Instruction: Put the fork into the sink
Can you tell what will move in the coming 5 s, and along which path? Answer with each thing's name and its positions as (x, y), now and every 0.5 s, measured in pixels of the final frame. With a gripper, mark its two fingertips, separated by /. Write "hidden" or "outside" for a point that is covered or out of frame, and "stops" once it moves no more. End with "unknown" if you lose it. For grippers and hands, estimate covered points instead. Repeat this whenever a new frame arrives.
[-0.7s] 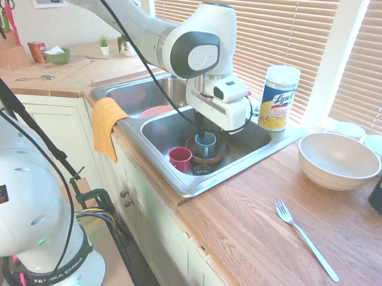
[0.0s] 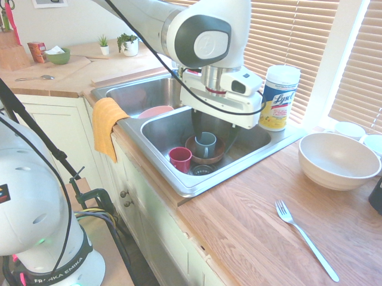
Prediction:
silver fork: (306, 239) (306, 239) (306, 239) (306, 239) (306, 239) (305, 240) (302, 243) (300, 238) (287, 202) (248, 148) (214, 135)
gripper: (230, 152)/(204, 141) (265, 191)/(229, 186) (296, 205)/(265, 212) (310, 215)/(279, 221) (309, 221)/(278, 226) (306, 225)/(283, 228) (299, 227)/(289, 228) (294, 228)/(293, 228) (297, 185)/(297, 185) (245, 136)/(245, 136) (217, 129)/(217, 129)

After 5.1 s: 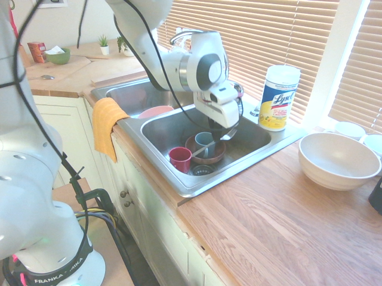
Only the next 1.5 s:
silver fork: (214, 143) (210, 164) hidden hidden
gripper: (218, 139)/(218, 139) (213, 163)/(213, 163) (212, 171)/(212, 171) (214, 171)/(211, 169)

